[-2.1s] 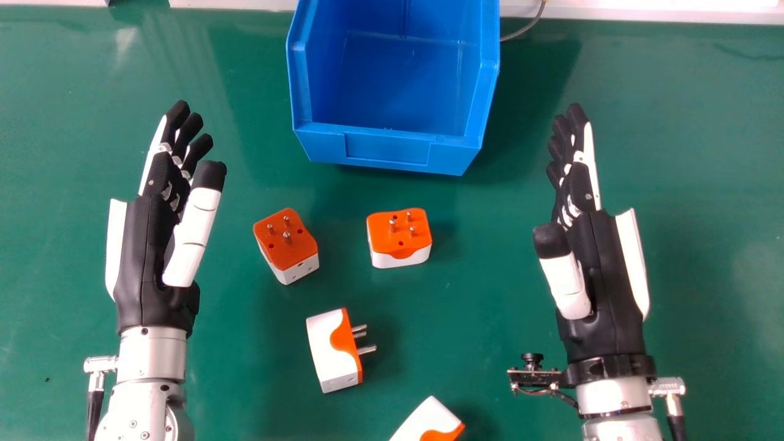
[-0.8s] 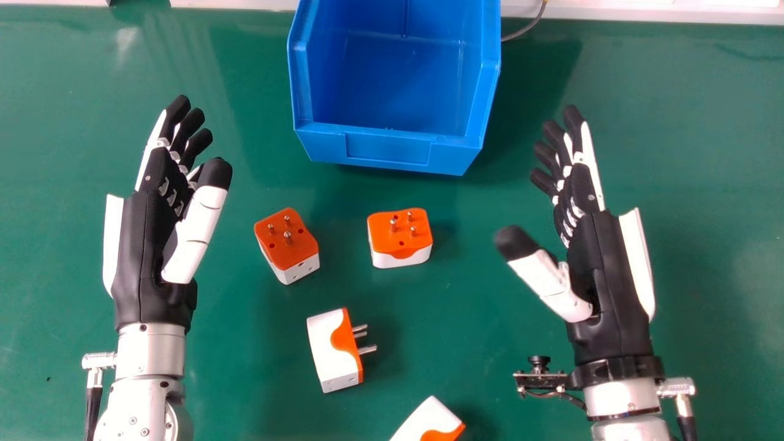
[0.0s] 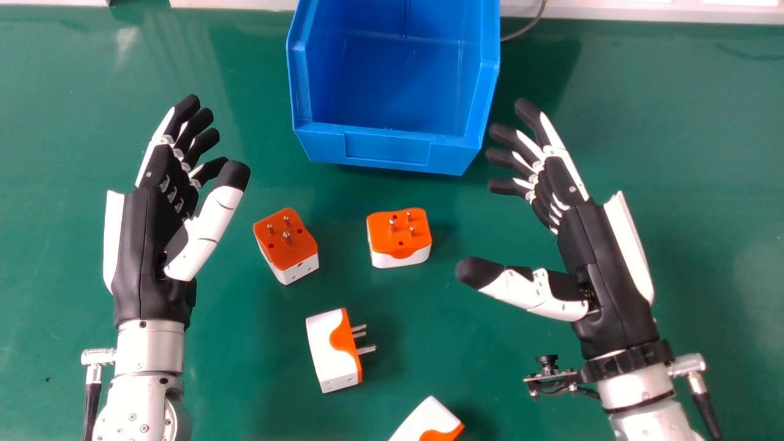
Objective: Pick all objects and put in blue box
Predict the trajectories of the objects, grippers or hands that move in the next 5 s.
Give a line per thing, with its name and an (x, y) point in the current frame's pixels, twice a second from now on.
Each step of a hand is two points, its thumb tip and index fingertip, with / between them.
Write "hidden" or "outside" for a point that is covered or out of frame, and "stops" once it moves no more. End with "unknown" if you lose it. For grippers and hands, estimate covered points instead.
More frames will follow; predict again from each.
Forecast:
left robot hand: (238, 169)/(192, 100) (240, 170)/(194, 102) (239, 170)/(191, 103) (242, 171)/(194, 104) (244, 172)/(196, 104) (246, 172)/(198, 105) (249, 174)/(200, 107) (253, 175)/(201, 107) (255, 174)/(202, 106) stops
right robot hand: (464, 269)/(521, 105) (462, 284)/(490, 121) (463, 296)/(459, 146) (463, 300)/(443, 170) (461, 307)/(433, 181) (449, 321)/(415, 204) (441, 346)/(405, 243) (433, 375)/(397, 278) (422, 410)/(391, 303) (417, 439)/(385, 328) (434, 440)/(382, 348)

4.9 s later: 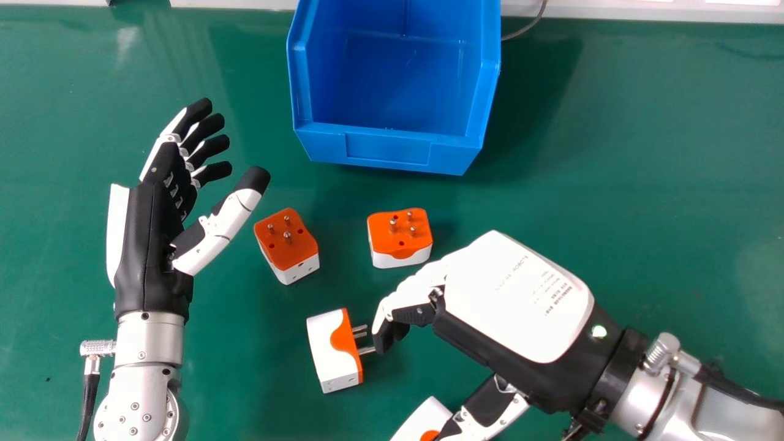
right robot hand: (432, 440)/(381, 345) (441, 440)/(385, 356) (453, 440)/(399, 372) (457, 440)/(399, 383) (458, 440)/(397, 403) (461, 440)/(401, 405) (461, 440)/(394, 399) (460, 440)/(386, 392) (453, 440)/(381, 404) (447, 440)/(385, 416) (446, 440)/(392, 419)

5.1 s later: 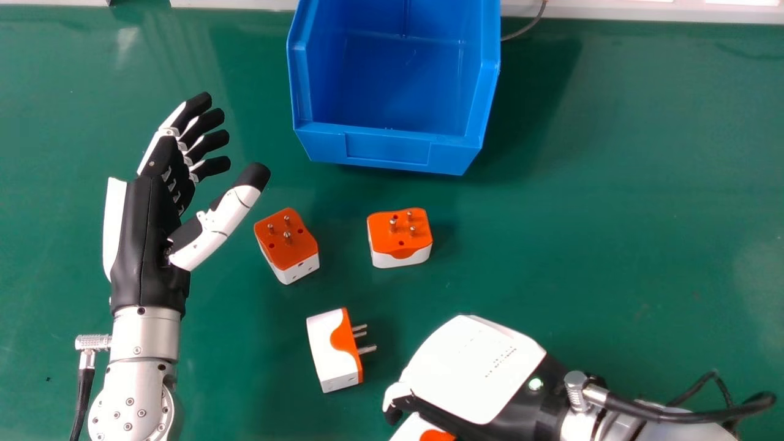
white and orange plug adapter: (428, 430) (428, 430) (427, 430) (425, 430) (423, 430) (423, 432) (423, 433) (423, 435) (418, 437) stops
right robot hand: (446, 440)/(393, 419) (442, 440)/(391, 420) (438, 440)/(378, 406) (436, 440)/(370, 395) (436, 440)/(368, 393) (436, 440)/(373, 397) (436, 440)/(385, 410) (436, 440)/(398, 422) (434, 440)/(396, 430) stops

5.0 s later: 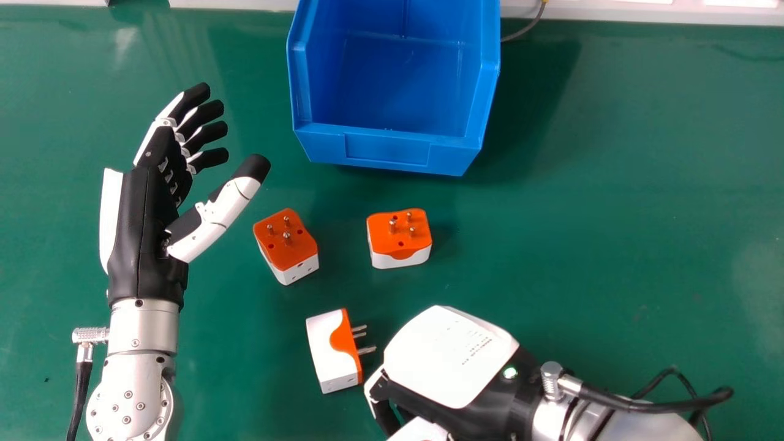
white and orange plug adapter: (416, 440) (410, 434) (410, 428) (416, 375) (414, 341) (411, 307) (413, 285) (421, 281) (433, 247) (435, 194) (425, 134)
left robot hand: (260, 162)/(205, 88) (260, 162)/(205, 89) (261, 163)/(206, 91) (263, 164)/(207, 91) (263, 166)/(207, 93) (262, 167)/(206, 95) (267, 168)/(210, 97) (278, 169)/(221, 97) (292, 170)/(234, 98) stops
right robot hand: (435, 440)/(394, 432) (431, 440)/(386, 416) (434, 440)/(386, 408) (432, 423)/(394, 344) (423, 389)/(395, 308) (414, 356)/(396, 273) (410, 334)/(400, 249) (416, 329)/(409, 244) (424, 296)/(423, 206) (424, 244)/(423, 150) (417, 187)/(409, 86)

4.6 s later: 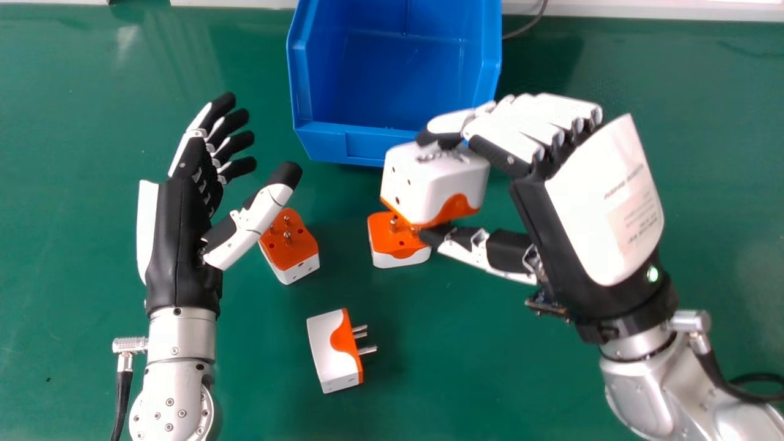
white and orange plug adapter: (435, 184) (423, 122) (417, 72) (416, 31) (417, 35) (421, 70) (421, 76) (423, 58) (439, 49) (414, 81) (380, 84)
left robot hand: (292, 168)/(230, 98) (293, 167)/(230, 97) (296, 167)/(234, 98) (299, 169)/(239, 100) (303, 170)/(243, 101) (307, 172)/(246, 101) (311, 175)/(249, 103) stops
right robot hand: (424, 234)/(423, 138) (415, 175)/(405, 73) (413, 128)/(398, 33) (416, 87)/(398, 9) (424, 86)/(400, 17) (433, 110)/(404, 46) (436, 111)/(404, 50) (440, 92)/(406, 30) (462, 83)/(422, 21) (471, 76)/(416, 4) (468, 82)/(406, 0)

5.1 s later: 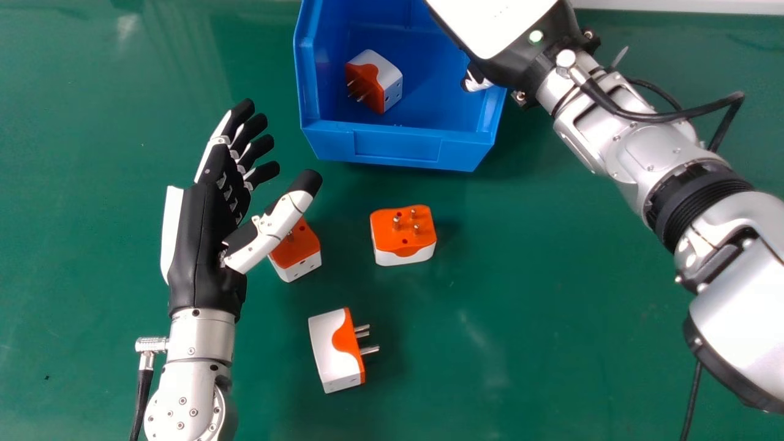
left robot hand: (312, 176)/(249, 104) (311, 176)/(247, 104) (311, 175)/(247, 102) (310, 174)/(246, 100) (301, 172)/(236, 100) (290, 168)/(224, 98) (281, 160)/(214, 92) (277, 157)/(209, 89) stops
right robot hand: (467, 83)/(404, 0) (439, 75)/(410, 0) (436, 99)/(441, 0) (434, 124)/(472, 0) (425, 188)/(478, 0) (410, 244)/(450, 5) (397, 293)/(408, 40) (386, 344)/(364, 100) (379, 391)/(322, 168) (376, 425)/(297, 234) (374, 437)/(291, 273)

